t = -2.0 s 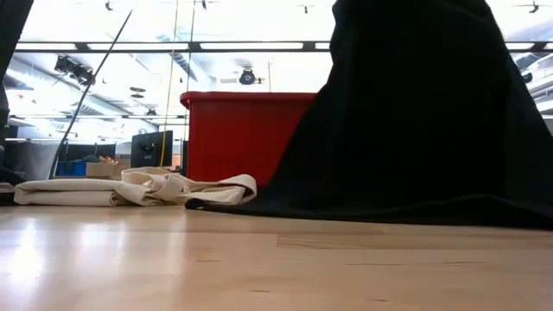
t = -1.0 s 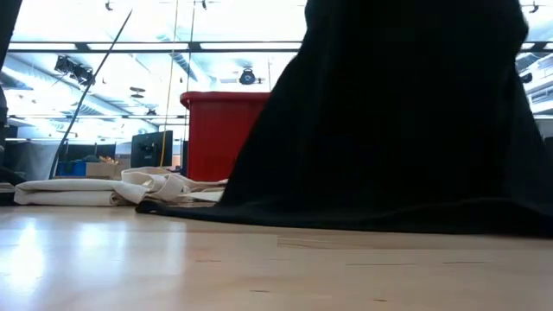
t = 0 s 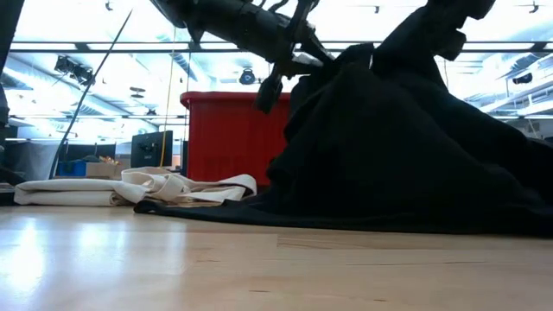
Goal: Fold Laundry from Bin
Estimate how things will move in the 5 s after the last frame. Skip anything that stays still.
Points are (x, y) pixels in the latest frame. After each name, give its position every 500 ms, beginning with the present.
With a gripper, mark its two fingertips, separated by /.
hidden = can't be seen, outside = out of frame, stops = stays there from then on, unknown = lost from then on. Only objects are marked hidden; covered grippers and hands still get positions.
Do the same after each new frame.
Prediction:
black t-shirt: (396, 157) (394, 156) (387, 152) (371, 153) (369, 162) (372, 171) (372, 171) (372, 171) (372, 170) (361, 159) (364, 158)
robot's left gripper: (347, 72)/(348, 70) (346, 59)/(360, 22) (302, 28)/outside (239, 73)/(247, 44) (150, 98)/(152, 72) (149, 154)/(141, 147) (220, 171)/(224, 161) (215, 192)/(218, 172) (239, 177)/(239, 176) (269, 29)/(269, 27) (311, 20)/(312, 18)
robot's right gripper: (410, 47)/(407, 66) (414, 45)/(410, 65) (406, 45)/(404, 64) (397, 67)/(392, 84) (400, 71)/(395, 87) (393, 61)/(388, 79) (392, 60)/(388, 79) (388, 57)/(385, 77) (391, 57)/(387, 77) (401, 29)/(393, 48) (396, 34)/(387, 46)

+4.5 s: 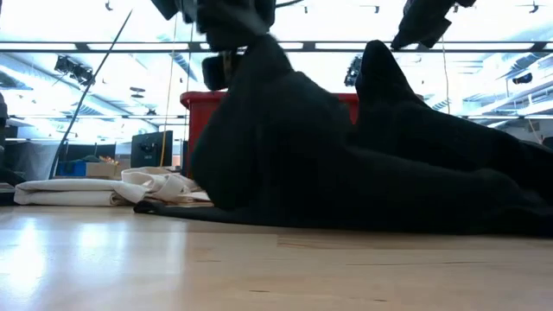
black t-shirt: (361, 159) (364, 158) (366, 158) (361, 151) (346, 135) (330, 119) (308, 114) (282, 117) (256, 120) (299, 192) (303, 223)
robot's left gripper: (269, 29)/(269, 27) (311, 20)/(312, 18) (318, 12)/(318, 11) outside outside outside outside outside outside outside (258, 70)/(259, 70)
robot's right gripper: (401, 29)/(393, 48) (396, 34)/(387, 46) (372, 76)/(358, 85) outside outside outside outside outside outside (396, 5)/(396, 6) (385, 51)/(385, 52)

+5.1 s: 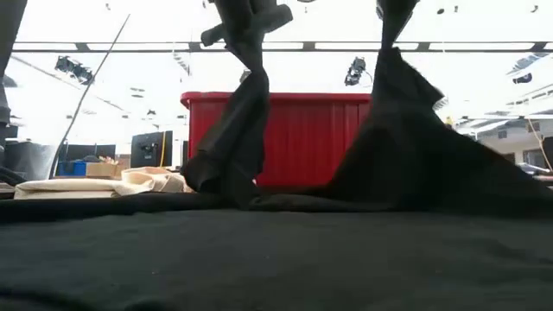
black t-shirt: (302, 226) (300, 232) (298, 238) (298, 240) (311, 235) (311, 235) (311, 235) (319, 222) (356, 159) (324, 168) (259, 201)
robot's left gripper: (261, 76)/(262, 75) (242, 40)/(260, 24) (156, 69)/(160, 31) (82, 161)/(86, 139) (75, 130)/(75, 102) outside outside outside outside outside outside
robot's right gripper: (386, 50)/(386, 52) (382, 24)/(384, 41) (361, 106)/(360, 118) (415, 193)/(412, 186) (423, 157)/(429, 150) (393, 58)/(390, 82) (405, 27)/(397, 60) (411, 13)/(400, 51) (551, 47)/(513, 85) (439, 169)/(418, 189) (380, 20)/(366, 55)

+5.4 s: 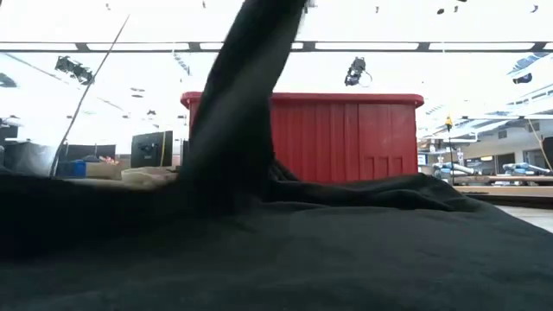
black t-shirt: (255, 223) (289, 199) (255, 207) (233, 199) (212, 190) (212, 190) (212, 190) (212, 190) (212, 190) (216, 183) (235, 146)

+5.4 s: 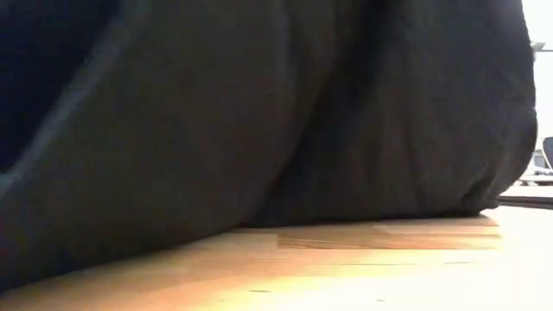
black t-shirt: (251, 117) (242, 117) (251, 130) (251, 130) (259, 138) (255, 134) (246, 132) (243, 133) (242, 134) (233, 138) (217, 160)
robot's right gripper: outside outside outside outside outside outside outside outside outside (375, 53)/(371, 65) (304, 77)/(304, 88)

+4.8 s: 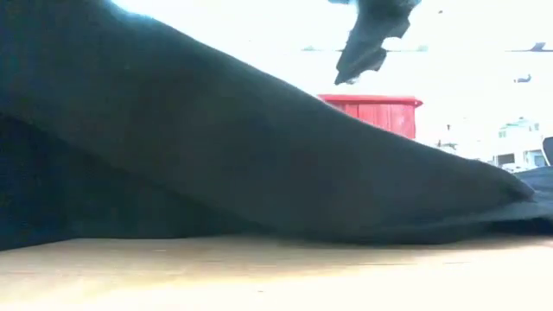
black t-shirt: (220, 151) (212, 173) (212, 171) (212, 169) (220, 149) (249, 122) (262, 117) (270, 117) (274, 120) (261, 137) (247, 150)
robot's right gripper: (333, 71)/(331, 85) (286, 86)/(287, 94) (260, 132)/(260, 138) (269, 159)/(267, 160) (296, 75)/(295, 75) outside outside outside outside (408, 16)/(409, 16) (525, 50)/(522, 52)

